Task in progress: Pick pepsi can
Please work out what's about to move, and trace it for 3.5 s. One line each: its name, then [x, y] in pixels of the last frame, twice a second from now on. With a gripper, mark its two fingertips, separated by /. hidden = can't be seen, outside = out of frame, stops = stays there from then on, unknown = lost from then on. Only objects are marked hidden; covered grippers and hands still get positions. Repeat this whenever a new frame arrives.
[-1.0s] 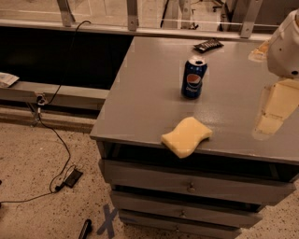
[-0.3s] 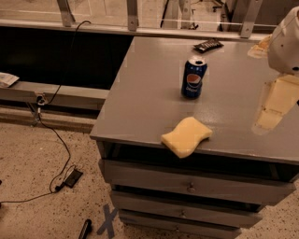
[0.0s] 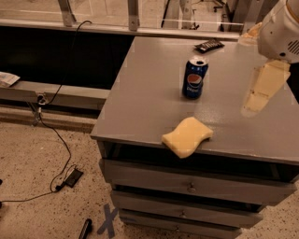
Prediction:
blue Pepsi can: [194, 78] [194, 78] [194, 78] [194, 78] [194, 78] [194, 75] [195, 71] [195, 69]
robot gripper: [248, 113]/[241, 41] [226, 92]/[224, 28] [209, 85]/[212, 29] [197, 85]/[203, 37] [192, 85]/[198, 46] [192, 79]/[195, 48] [192, 73]/[193, 49] [192, 69]/[192, 50]

